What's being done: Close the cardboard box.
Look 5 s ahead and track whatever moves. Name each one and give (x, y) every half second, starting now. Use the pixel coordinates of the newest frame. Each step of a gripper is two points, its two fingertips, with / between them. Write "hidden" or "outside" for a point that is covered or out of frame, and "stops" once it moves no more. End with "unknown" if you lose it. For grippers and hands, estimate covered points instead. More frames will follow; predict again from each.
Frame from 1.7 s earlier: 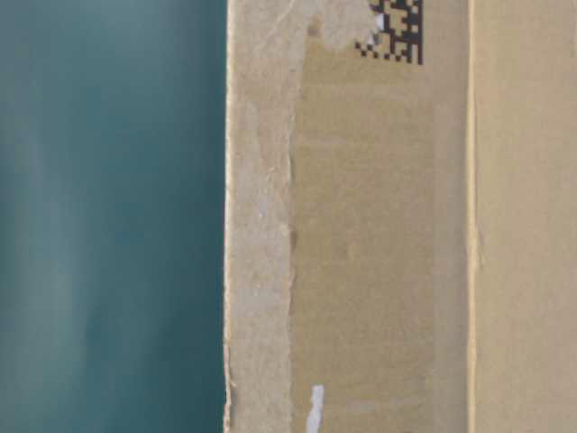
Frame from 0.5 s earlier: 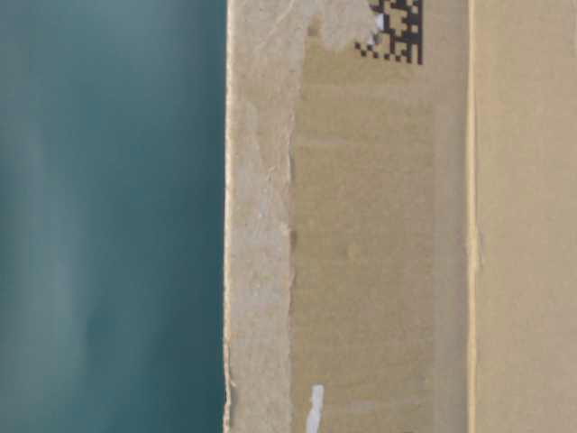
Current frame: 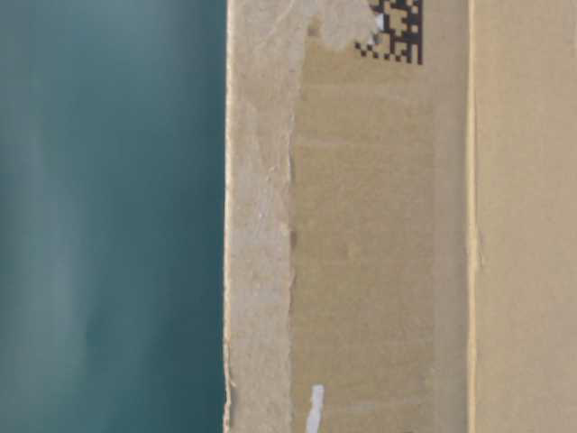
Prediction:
cardboard box: (401, 216) (401, 216) (401, 216) (401, 216) (401, 216) (401, 216) (401, 216) (401, 216) (401, 216) (401, 216) (419, 219)
left gripper: outside outside outside outside (323, 254)/(317, 251) (336, 208)/(331, 204) (347, 204)/(341, 200) (357, 200)/(351, 197) (358, 202)/(353, 198) stops
right gripper: outside outside (343, 117)/(348, 114) (344, 118)/(349, 114) (346, 119)/(352, 115) (346, 119)/(352, 115) (295, 124)/(303, 120) (241, 129)/(252, 124) outside outside outside

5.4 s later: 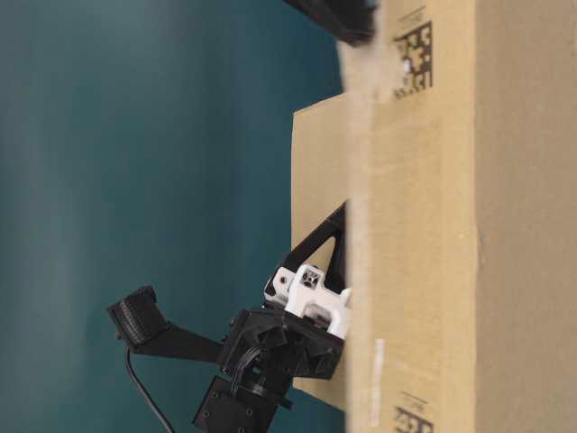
cardboard box: (438, 221) (440, 224) (431, 226) (430, 226) (427, 226) (421, 226) (419, 226) (443, 223) (470, 220) stops
left gripper: (362, 204)/(356, 200) (348, 205)/(342, 200) (271, 196)/(263, 191) (282, 233)/(277, 228) (278, 246)/(274, 241) (263, 242)/(259, 237) (256, 241)/(252, 236) (309, 265)/(305, 259) (369, 290)/(365, 282) (379, 291)/(373, 284) (353, 298)/(345, 292)
right gripper: (355, 44)/(368, 40) (399, 61)/(410, 56) (398, 61)/(410, 57) (397, 63)/(408, 58) (394, 64)/(406, 60) (391, 67)/(403, 62) (388, 69)/(399, 65) (383, 73)/(395, 68) (378, 77)/(390, 72) (372, 82)/(383, 77) (373, 83)/(384, 78)

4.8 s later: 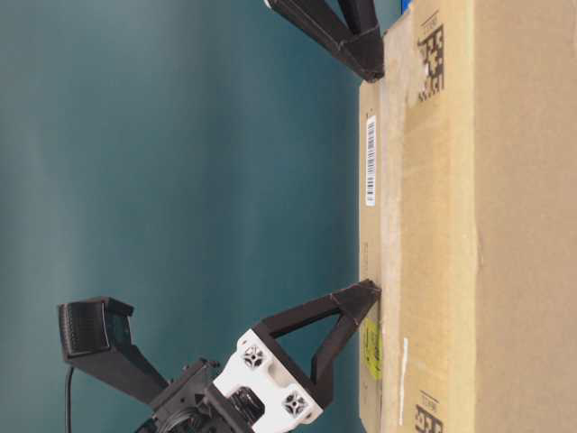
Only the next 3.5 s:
left gripper: (379, 290)/(372, 282) (315, 311)/(304, 306) (322, 376)/(307, 369) (348, 381)/(334, 374) (375, 385)/(362, 379) (396, 389)/(383, 382) stops

